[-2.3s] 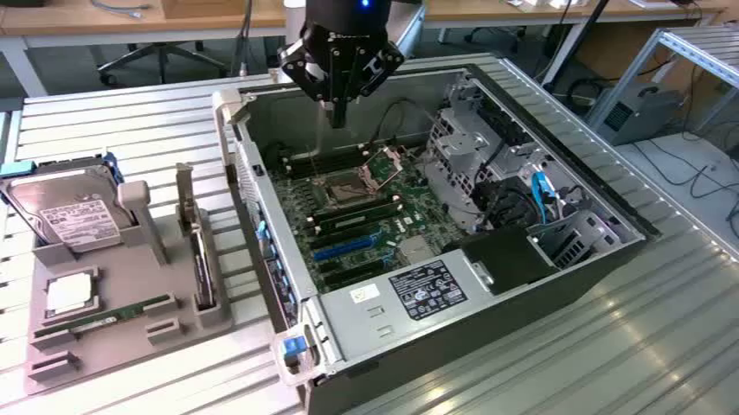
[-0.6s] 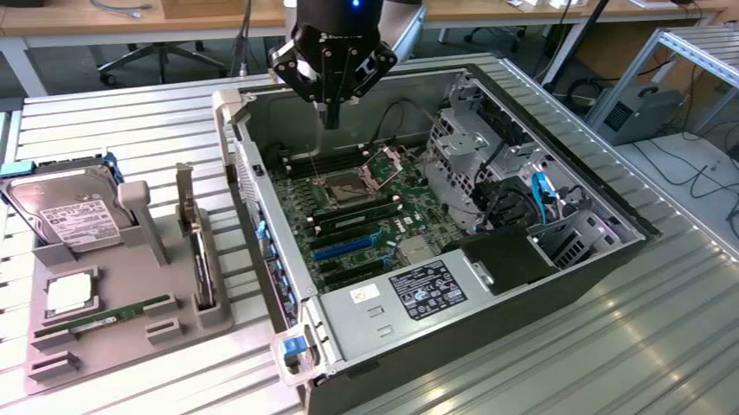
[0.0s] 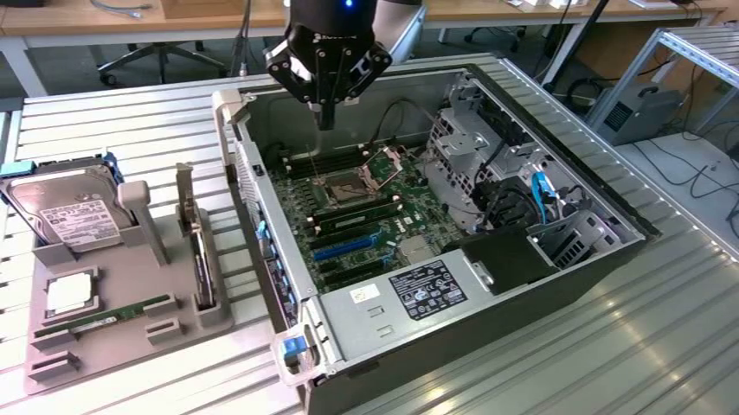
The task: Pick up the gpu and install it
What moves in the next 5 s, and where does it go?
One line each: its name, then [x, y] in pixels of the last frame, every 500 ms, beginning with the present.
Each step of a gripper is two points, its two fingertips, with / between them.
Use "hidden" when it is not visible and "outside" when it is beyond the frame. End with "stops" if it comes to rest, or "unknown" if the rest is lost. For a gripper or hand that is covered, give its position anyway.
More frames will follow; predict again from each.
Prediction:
gripper: [325, 125]/[325, 125] [322, 125]/[321, 126] [319, 126]/[318, 126] [316, 126]/[316, 127] [314, 127]/[313, 127] [312, 127]/[311, 127] [309, 128]/[308, 128] [306, 128]/[306, 128] [304, 128]/[304, 129] stops

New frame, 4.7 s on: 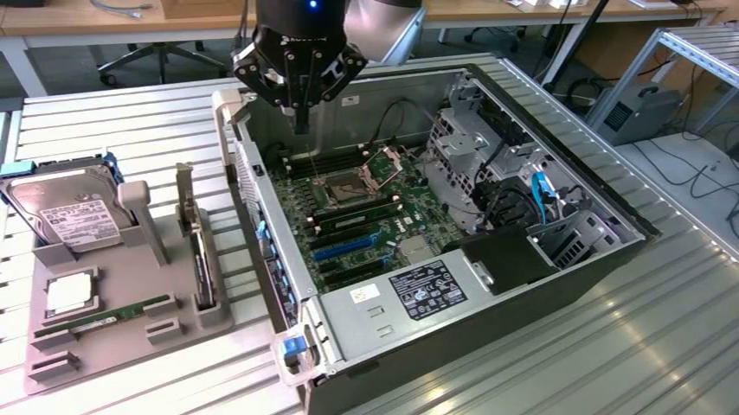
gripper: [301, 129]/[300, 129] [299, 129]/[298, 129] [296, 130]/[295, 130] [293, 130]/[293, 130] [291, 131]/[290, 131] [289, 131]/[288, 131] [286, 131]/[286, 132] [284, 132]/[283, 132] [282, 132]/[281, 132] stops

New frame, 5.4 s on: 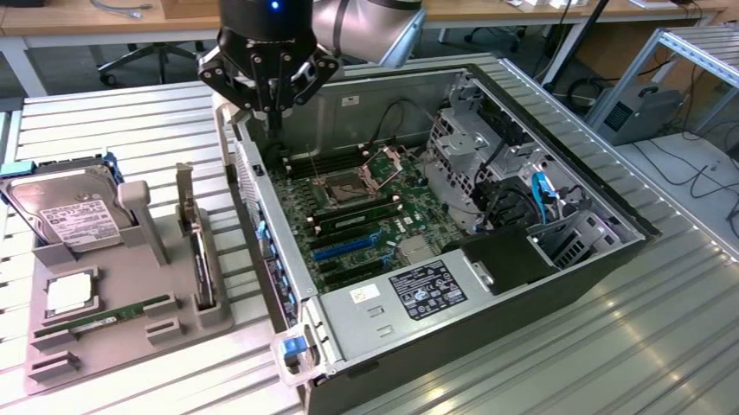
gripper: [275, 133]/[275, 133] [273, 134]/[272, 134] [270, 134]/[270, 134] [267, 135]/[267, 135] [265, 135]/[264, 135] [262, 135]/[262, 135] [258, 136]/[257, 136] [255, 137]/[254, 137] [252, 137]/[252, 137] stops

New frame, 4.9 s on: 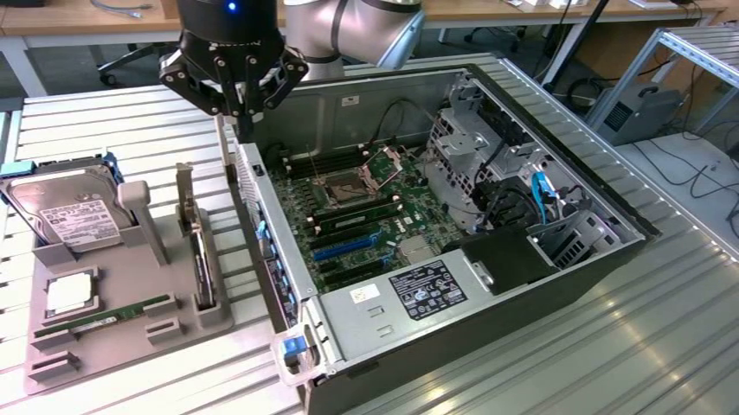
gripper: [248, 138]/[247, 138] [245, 138]/[245, 138] [243, 139]/[242, 139] [240, 139]/[239, 139] [236, 140]/[235, 140] [233, 140]/[232, 140] [231, 141]/[230, 141] [228, 141]/[228, 141] [226, 141]/[225, 141] [223, 142]/[222, 142] [220, 142]/[219, 142]

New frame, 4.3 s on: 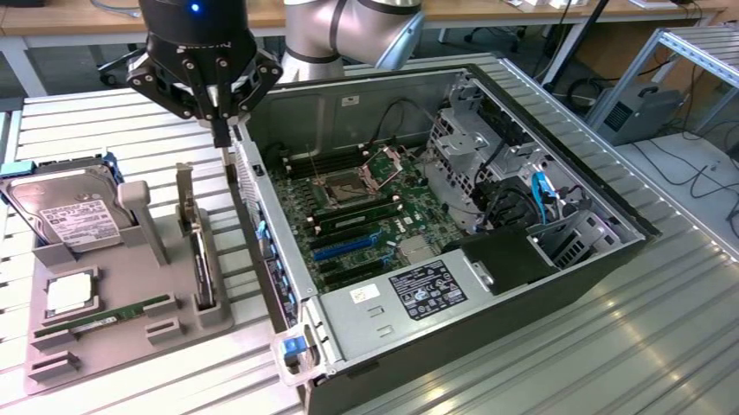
gripper: [224, 142]/[224, 142] [221, 142]/[220, 142] [218, 143]/[217, 143] [215, 143]/[214, 143] [212, 144]/[211, 144] [209, 144]/[209, 144] [206, 145]/[206, 145] [204, 145]/[203, 145] [201, 146]/[200, 146] stops

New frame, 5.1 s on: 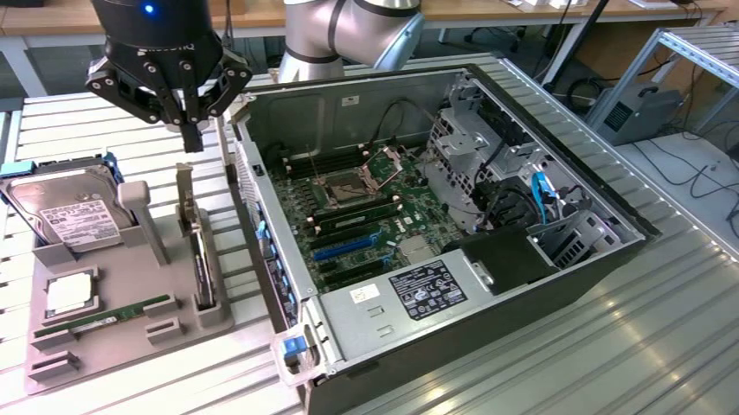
gripper: [195, 146]/[195, 146] [193, 147]/[192, 147] [191, 147]/[191, 147] [190, 147]/[189, 147] [187, 148]/[187, 148] [185, 148]/[185, 148] [183, 149]/[182, 149] [181, 149]/[181, 149] [179, 149]/[179, 149] stops

